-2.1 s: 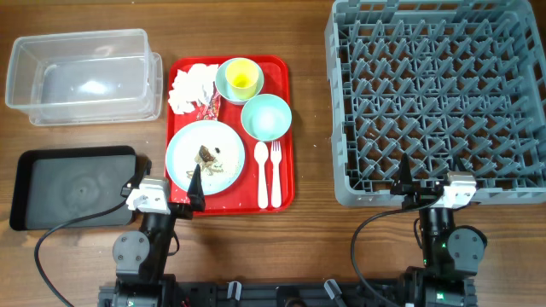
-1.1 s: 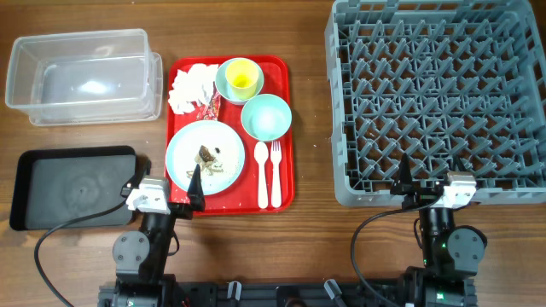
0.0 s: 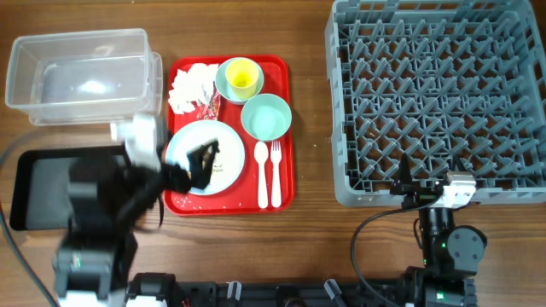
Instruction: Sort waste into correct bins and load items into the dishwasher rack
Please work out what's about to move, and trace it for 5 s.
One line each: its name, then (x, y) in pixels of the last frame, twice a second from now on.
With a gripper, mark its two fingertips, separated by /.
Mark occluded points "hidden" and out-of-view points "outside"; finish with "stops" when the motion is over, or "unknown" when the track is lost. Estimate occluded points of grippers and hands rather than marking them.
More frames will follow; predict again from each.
crumpled white napkin: (192, 88) (192, 88) (192, 88) (192, 88) (193, 88) (194, 88) (193, 83) (180, 58) (137, 53) (89, 94) (88, 93)
robot's left gripper: (172, 130)/(215, 140) (153, 92)/(198, 84) (177, 69)/(200, 64) (189, 90)/(205, 82) (196, 92)/(210, 86) (194, 93)/(205, 88) (195, 83)/(195, 83) (184, 62)/(184, 62) (109, 44)/(109, 44) (71, 68)/(76, 44) (144, 58)/(164, 40)

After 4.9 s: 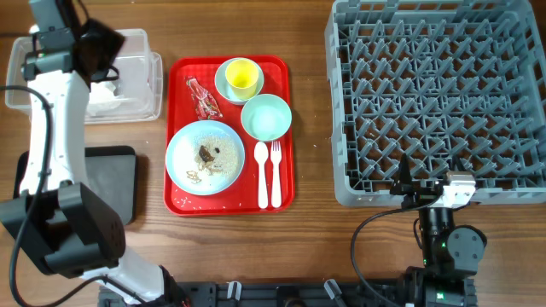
red wrapper: (204, 100) (204, 100) (204, 100) (204, 100) (203, 100) (170, 56) (149, 60) (128, 63) (116, 66) stops
robot's left gripper: (107, 55)/(118, 36) (179, 86)/(205, 74) (180, 102)/(201, 93) (187, 102)/(201, 96) (196, 100)/(196, 100) (152, 49)/(152, 49) (64, 78)/(81, 38) (166, 63)/(191, 47) (233, 70)/(251, 67) (250, 73)/(268, 75) (233, 63)/(252, 60)

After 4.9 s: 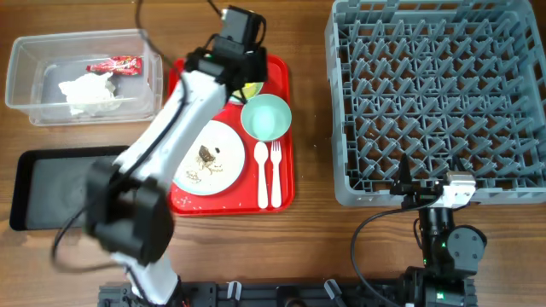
light blue plate: (205, 158) (205, 158) (205, 158) (205, 158) (204, 158) (203, 160) (201, 158) (199, 153) (198, 147) (166, 146) (118, 149)
rice and food scraps: (207, 160) hidden hidden hidden hidden hidden hidden hidden (181, 154) (149, 158) hidden
robot's left gripper: (242, 62)/(261, 62) (216, 134)/(234, 130) (235, 160)/(253, 158) (237, 164)/(251, 162) (236, 163)/(240, 163) (240, 163)/(240, 163) (241, 146)/(241, 146) (239, 141)/(239, 141) (236, 138)/(236, 138) (202, 131)/(202, 131) (147, 122)/(147, 122)

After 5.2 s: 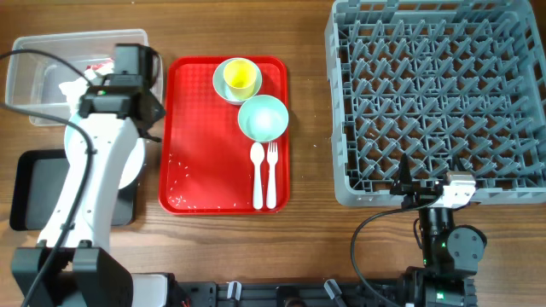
light blue plate: (104, 150) (93, 164) (91, 158) (87, 152) (81, 149) (77, 154) (99, 154) (162, 153) (190, 160) (196, 162) (200, 163)
rice and food scraps: hidden (94, 184) (96, 193) stops
robot's left gripper: (130, 118)/(131, 118) (101, 126)/(101, 126) (76, 127)/(76, 126) (63, 125)/(63, 125) (63, 126)/(63, 126) (55, 129)/(55, 129) (65, 135)/(65, 135) (159, 129)/(159, 129) (216, 139)/(216, 139) (233, 142)/(233, 142) (215, 142)/(233, 136)

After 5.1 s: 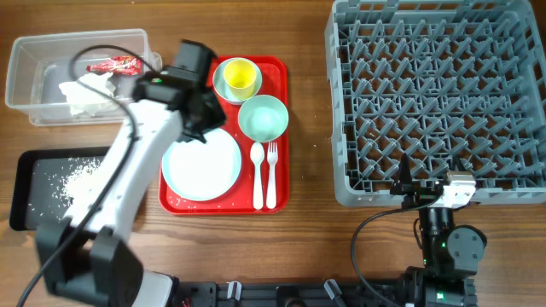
robot's left gripper: (201, 128)/(217, 121) (108, 129)/(125, 108) (36, 154)/(56, 106) (24, 165)/(39, 116) stops
robot's right gripper: (405, 154)/(452, 156) (405, 154)/(452, 156) (405, 154)/(452, 156) (419, 153)/(472, 145) (443, 109)/(502, 80) (276, 20)/outside (221, 73)/(257, 54) (227, 80)/(251, 75) (227, 115)/(248, 105) (240, 125)/(249, 121) (244, 120)/(246, 119)

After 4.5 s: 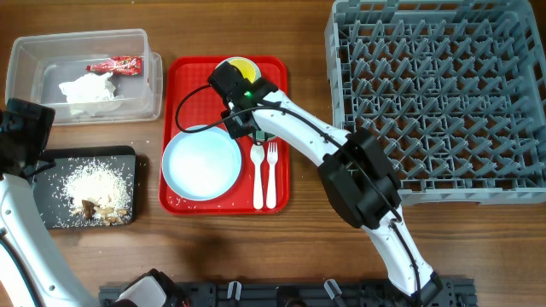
mint green bowl: (263, 118) (263, 118) (263, 118) (263, 118) (263, 118) hidden hidden (408, 20) (411, 21) (424, 28) (429, 36)
robot's right gripper: (240, 125)/(249, 121) (243, 117)/(245, 116) (235, 98)/(253, 92) (229, 134)/(248, 122) (236, 133)/(246, 127) (244, 129)/(244, 128) (322, 41)/(322, 41) outside (410, 4)/(410, 4) (426, 8)/(425, 9) (441, 19)/(440, 32)

